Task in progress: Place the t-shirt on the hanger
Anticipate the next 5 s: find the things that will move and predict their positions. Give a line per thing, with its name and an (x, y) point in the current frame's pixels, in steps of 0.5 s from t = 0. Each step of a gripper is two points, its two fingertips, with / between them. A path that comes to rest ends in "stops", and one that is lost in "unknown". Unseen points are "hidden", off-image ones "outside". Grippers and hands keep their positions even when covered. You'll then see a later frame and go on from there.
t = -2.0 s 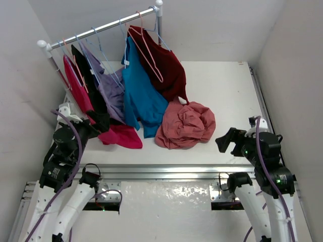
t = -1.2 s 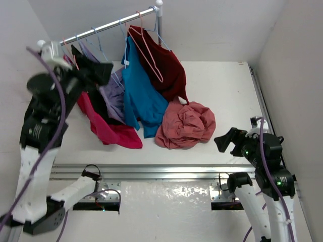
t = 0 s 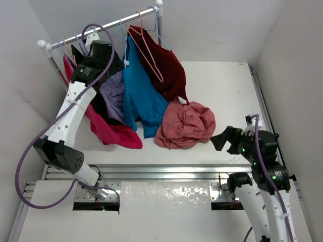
light blue hanger: (106, 62) (108, 64) (106, 83) (108, 108) (124, 125) (136, 128) (138, 128) (137, 126) (138, 120) (146, 115) (154, 117)
robot's left gripper: (105, 71)/(117, 65) (114, 71)/(114, 71) (100, 61)/(100, 61) (107, 115)/(107, 115) (127, 144)/(127, 144) (134, 142)/(134, 142) (131, 138)/(131, 138) (130, 137)/(130, 137) (130, 132)/(130, 132) (139, 124)/(139, 124) (149, 127)/(149, 127)
robot's right gripper: (212, 138)/(227, 139) (211, 138)/(226, 139) (209, 135)/(225, 136) (198, 126)/(211, 129) (191, 134)/(203, 132) (188, 117)/(188, 117) (177, 116)/(187, 114) (184, 115)/(191, 113) (189, 108)/(189, 108) (195, 95)/(195, 95) (195, 97)/(195, 97)

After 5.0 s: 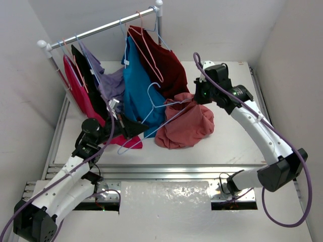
salmon pink t-shirt: (185, 122) (185, 122) (185, 122) (185, 120) (188, 112) (191, 116) (186, 121) (184, 127) (185, 133) (188, 133) (193, 128)
light blue hanger: (154, 117) (151, 117) (156, 122) (164, 112) (177, 93) (179, 97) (168, 106) (162, 117) (166, 124) (180, 116) (188, 98)
robot's left gripper: (149, 127)/(149, 127) (145, 127)/(145, 127) (149, 131)/(149, 131) (159, 131)/(159, 131) (172, 102)/(172, 102) (170, 112)/(170, 112) (159, 115)/(159, 115) (155, 127)/(155, 127) (158, 134)/(158, 134) (162, 109)/(164, 118) (125, 89)/(132, 89)
robot's right gripper: (195, 97)/(195, 97) (201, 100)/(201, 100) (201, 100)/(201, 100) (197, 102)/(197, 102) (182, 95)/(182, 95) (167, 124)/(167, 124) (165, 129)/(166, 127) (185, 116)/(200, 100) (185, 119)/(193, 102) (193, 116)/(194, 115) (207, 101)/(207, 101)

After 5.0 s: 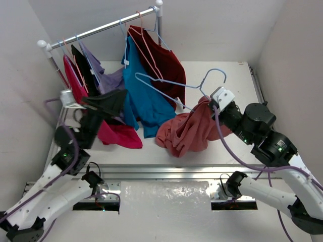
salmon pink t-shirt: (193, 128) (194, 127) (194, 127) (187, 123) (179, 118) (182, 120) (186, 123) (189, 125) (183, 118) (173, 103) (178, 104)
light blue hanger: (188, 98) (188, 95) (187, 95) (187, 99) (187, 105) (189, 105) (191, 105) (193, 105) (179, 90) (162, 69) (181, 73)
robot's left gripper: (125, 90)/(132, 90) (170, 124)/(179, 124) (174, 127)/(178, 128) (166, 120)/(166, 120) (136, 63)/(136, 63) (196, 81)/(196, 81) (174, 70)/(190, 84) (186, 89)/(191, 101) (184, 96)/(184, 96) (155, 62)/(155, 62) (186, 75)/(186, 75)
robot's right gripper: (207, 101)/(207, 101) (205, 100)/(206, 99) (202, 100)/(203, 100) (204, 106)/(204, 106) (206, 111)/(206, 111) (205, 107)/(205, 107) (213, 104)/(213, 104) (203, 112)/(203, 112) (202, 117)/(209, 107) (215, 106)/(236, 89) (188, 115)/(204, 105)

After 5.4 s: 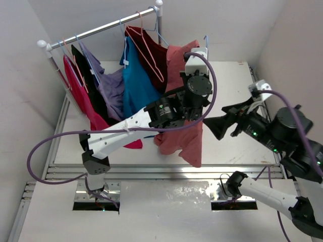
salmon pink t-shirt: (183, 104) (190, 106) (198, 109) (199, 120) (199, 132) (199, 138) (199, 140) (195, 137) (187, 129) (183, 125) (179, 128)
light blue hanger: (197, 76) (205, 77) (212, 80) (207, 90) (199, 101) (193, 106) (190, 108) (180, 104) (166, 95) (158, 92) (158, 98)
robot's left gripper: (202, 72)/(202, 72) (213, 74)/(213, 74) (219, 77)/(226, 77) (171, 65)/(191, 81) (176, 61)/(191, 88) (203, 98)/(207, 113) (192, 102)/(192, 102) (165, 84)/(165, 84) (154, 80)/(154, 80) (140, 71)/(140, 71) (147, 85)/(147, 85)
robot's right gripper: (204, 119)/(221, 109) (206, 106)/(212, 104) (221, 110)/(221, 110) (241, 121)/(241, 121) (224, 133)/(224, 133) (225, 134)/(225, 134) (222, 134)/(222, 134) (242, 134)/(242, 134) (241, 126)/(241, 126) (240, 125)/(240, 125) (265, 140)/(278, 120)

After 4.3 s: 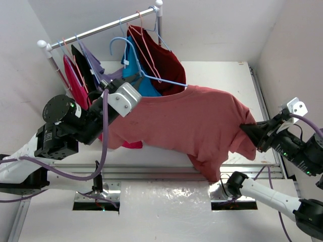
salmon pink t-shirt: (185, 124) (180, 127) (189, 146) (189, 155) (187, 155) (198, 141) (193, 129) (177, 118) (160, 106) (147, 100) (148, 99)
light blue hanger: (158, 90) (158, 96) (175, 115) (183, 124) (187, 127) (210, 110) (199, 91) (169, 72) (142, 55) (125, 52) (135, 52)
teal blue t-shirt: (142, 95) (143, 95) (144, 95) (144, 95) (144, 95) (143, 95) (142, 95) (141, 95) (136, 95) (130, 94) (129, 94)
robot's left gripper: (143, 72)/(143, 72) (141, 73)/(141, 73) (172, 104)/(172, 104) (184, 116)/(184, 116) (174, 96)/(182, 114) (139, 82)/(162, 102) (79, 102)/(100, 100) (83, 115)/(103, 114) (81, 116)/(100, 113) stops
robot's right gripper: (241, 124)/(241, 124) (245, 132)/(259, 118) (257, 152)/(265, 129) (216, 138)/(222, 129) (217, 144)/(217, 144) (223, 135)/(223, 135) (238, 128)/(238, 128) (190, 95)/(190, 94) (151, 60)/(151, 60) (129, 67)/(129, 67) (142, 62)/(142, 62)

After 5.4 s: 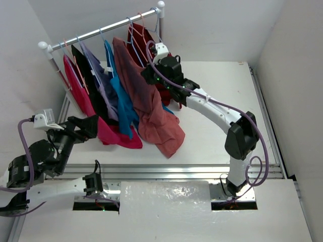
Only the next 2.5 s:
robot's left gripper: (81, 118)/(101, 115) (104, 116)/(126, 114) (89, 120)/(110, 115) (96, 121)/(116, 118) (82, 122)/(102, 115) (79, 121)/(100, 117)
robot's right gripper: (141, 72)/(141, 72) (138, 72)/(139, 71) (165, 97)/(182, 88) (225, 132)/(247, 128) (227, 137)/(249, 133) (232, 137)/(254, 135)

